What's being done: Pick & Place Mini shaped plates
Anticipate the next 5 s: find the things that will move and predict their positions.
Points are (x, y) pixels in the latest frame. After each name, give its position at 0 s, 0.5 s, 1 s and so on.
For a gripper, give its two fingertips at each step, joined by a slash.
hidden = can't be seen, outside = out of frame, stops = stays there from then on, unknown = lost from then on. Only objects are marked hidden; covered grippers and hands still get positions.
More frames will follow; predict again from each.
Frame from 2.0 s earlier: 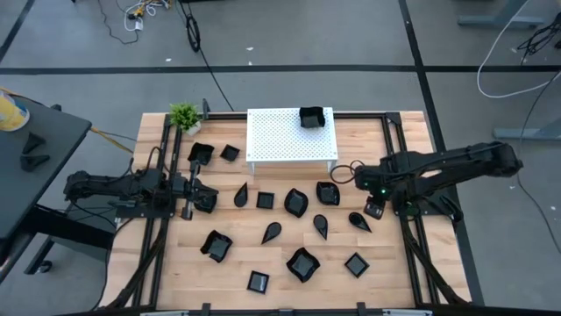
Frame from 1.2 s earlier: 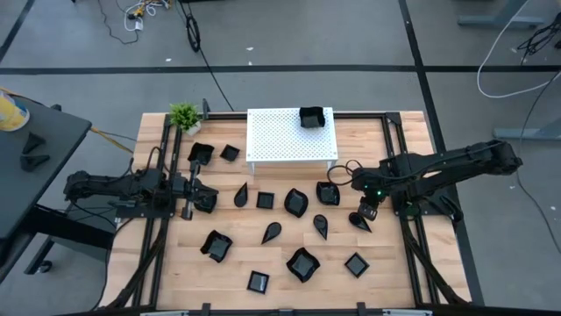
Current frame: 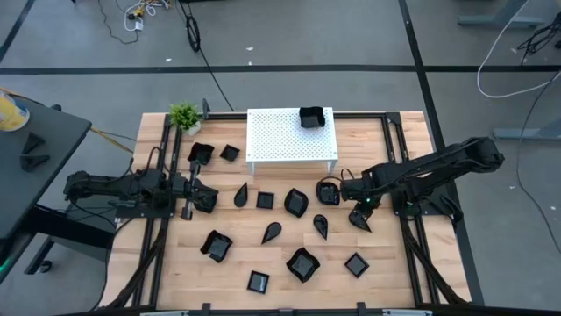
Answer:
robot's right gripper: (361, 215)/(363, 210) (355, 216)/(357, 212) (355, 216)/(358, 212) (359, 217)/(361, 213) (359, 219)/(362, 215) (361, 220)/(363, 216) (358, 222)/(360, 218) (359, 223)/(362, 219) (360, 222)/(361, 221) (360, 222)/(360, 222) (354, 222)/(354, 222)

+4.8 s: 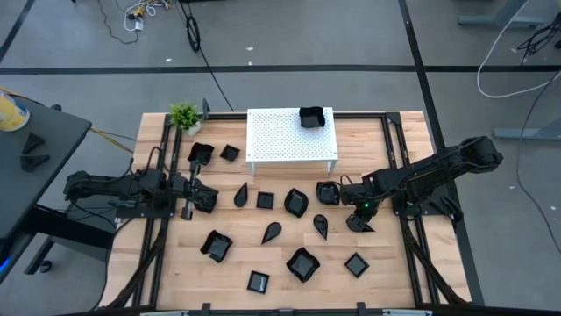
black teardrop-shaped mini plate: (359, 225) (343, 220) (323, 192) (309, 178) (295, 158) (286, 148) (280, 146) (278, 145) (276, 143) stops
robot's right gripper: (359, 222)/(359, 222) (342, 216)/(342, 216) (323, 190)/(323, 190) (311, 174)/(311, 174) (296, 154)/(296, 154) (287, 142)/(287, 142) (282, 144)/(282, 143) (281, 142)/(281, 142) stops

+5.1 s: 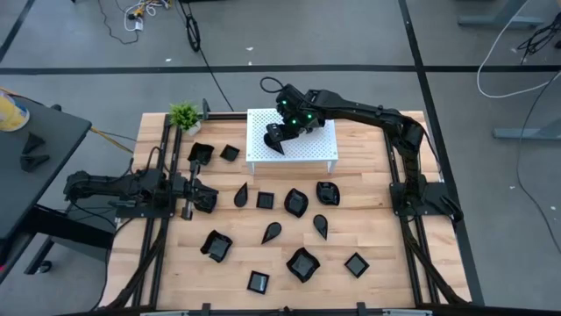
black teardrop-shaped mini plate: (273, 142) (270, 140) (268, 129) (278, 132) (291, 140) (304, 147) (316, 147) stops
robot's right gripper: (276, 141)/(276, 141) (274, 140)/(274, 140) (271, 127)/(271, 127) (271, 133)/(271, 133) (291, 139)/(291, 139) (306, 145)/(306, 145) (319, 145)/(319, 145) stops

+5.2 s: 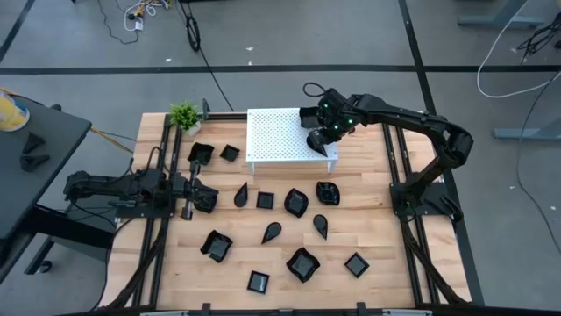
robot's right gripper: (318, 143)/(319, 143) (319, 140)/(319, 140) (319, 141)/(319, 141) (318, 141)/(319, 140) (317, 140)/(320, 139) (324, 144)/(328, 142) (334, 174)/(336, 171) (340, 192)/(343, 189) (338, 197)/(341, 194) (334, 192)/(339, 190) (334, 198)/(342, 195)

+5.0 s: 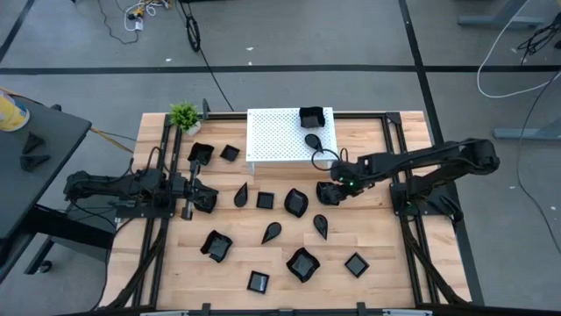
black leaf-shaped mini bowl: (328, 193) (328, 193) (328, 193) (326, 194) (324, 196) (312, 184) (295, 164) (279, 146) (274, 137) (269, 129) (266, 137)
robot's right gripper: (334, 198)/(342, 195) (332, 200)/(339, 198) (334, 200)/(339, 199) (334, 200)/(337, 199) (334, 198)/(334, 198) (331, 195)/(331, 195) (308, 174)/(309, 174) (290, 146)/(290, 146) (274, 124)/(274, 124) (281, 133)/(281, 133) (276, 142)/(277, 142)

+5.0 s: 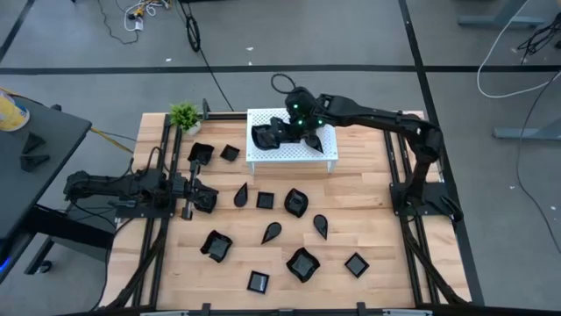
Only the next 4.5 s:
black leaf-shaped mini bowl: (266, 137) (264, 131) (266, 117) stops
robot's right gripper: (276, 142)/(277, 142) (271, 137)/(271, 137) (273, 125)/(273, 125) (276, 122)/(276, 122) (274, 127)/(274, 127) (274, 129)/(274, 129) (273, 130)/(273, 130) (271, 127)/(272, 129) stops

